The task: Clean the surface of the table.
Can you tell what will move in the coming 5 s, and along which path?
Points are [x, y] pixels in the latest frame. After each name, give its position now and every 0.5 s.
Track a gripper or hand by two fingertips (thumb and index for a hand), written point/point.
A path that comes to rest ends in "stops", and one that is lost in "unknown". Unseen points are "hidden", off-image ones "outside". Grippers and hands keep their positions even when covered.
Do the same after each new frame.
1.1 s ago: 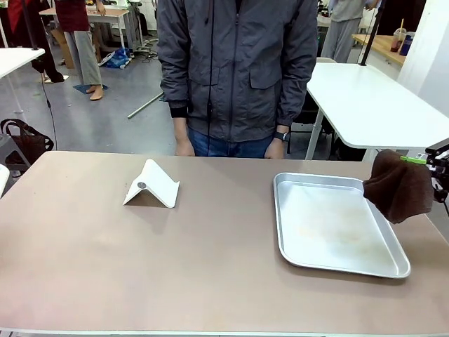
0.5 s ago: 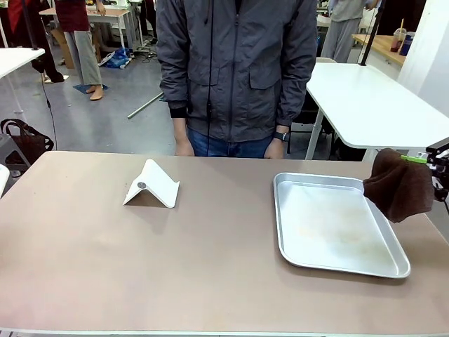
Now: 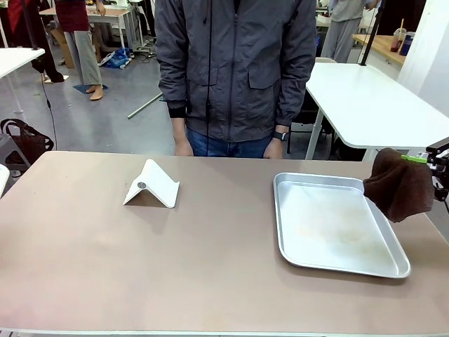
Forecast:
pink lint roller with black handle: hidden hidden [90, 152] [117, 160] [140, 169] [143, 175] [149, 180] [157, 172] [158, 169] [156, 171] [157, 173]
brown cloth: [399, 184] [352, 181] [305, 179] [268, 180] [253, 185] [250, 190] [237, 202] [232, 210] [230, 214] stops
robot's left gripper: outside outside [24, 149]/[26, 157] [97, 150]/[95, 157] [119, 163]/[117, 169] [119, 163]/[116, 170] [130, 171]/[126, 175] [143, 159]/[138, 163] [145, 154]/[139, 158] stops
robot's right gripper: [403, 164]/[404, 160] [365, 162]/[366, 157] [303, 160]/[304, 156] [262, 160]/[261, 156] [249, 171]/[249, 167] [248, 173]/[248, 169] [230, 186]/[229, 183] [225, 198]/[223, 196] stops

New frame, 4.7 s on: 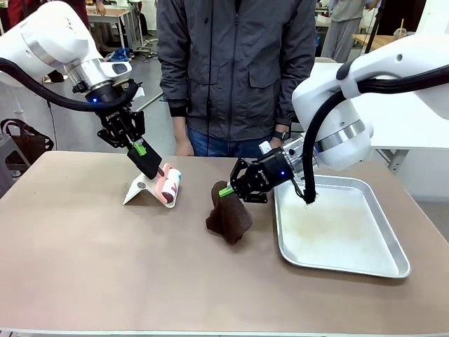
brown cloth: [229, 213] [229, 214] [230, 215] [231, 217] [235, 222] [244, 224] [247, 227] stops
hand on the left: [193, 162]/[186, 172] [193, 162]/[186, 172] [193, 162]/[186, 172] [193, 162]/[186, 172] [193, 162]/[186, 172] [193, 162]/[186, 172] [192, 162]/[185, 172] [191, 162]/[184, 172] [189, 162]/[182, 172] [185, 164]/[178, 173] [183, 164]/[176, 174]
hand on the right: [265, 164]/[271, 173] [265, 164]/[270, 173] [265, 164]/[270, 173] [265, 164]/[270, 173] [264, 164]/[270, 173] [264, 163]/[269, 173] [263, 163]/[268, 173] [262, 163]/[267, 173] [260, 163]/[265, 173] [257, 162]/[262, 172] [255, 162]/[260, 172]
robot's left gripper: [144, 156]/[138, 159] [145, 157]/[139, 159] [148, 158]/[142, 160] [152, 154]/[132, 162] [146, 147]/[122, 158] [122, 141]/[96, 153] [69, 140]/[52, 161] [25, 169]/[27, 193] [31, 162]/[35, 189] [40, 166]/[40, 192] [38, 165]/[39, 191]
robot's right gripper: [222, 199]/[220, 196] [224, 198]/[223, 195] [224, 200]/[223, 197] [237, 209]/[221, 182] [234, 208]/[221, 187] [256, 206]/[229, 187] [272, 185]/[241, 170] [292, 207]/[269, 180] [340, 214]/[332, 182] [350, 201]/[349, 166] [347, 203]/[345, 169]

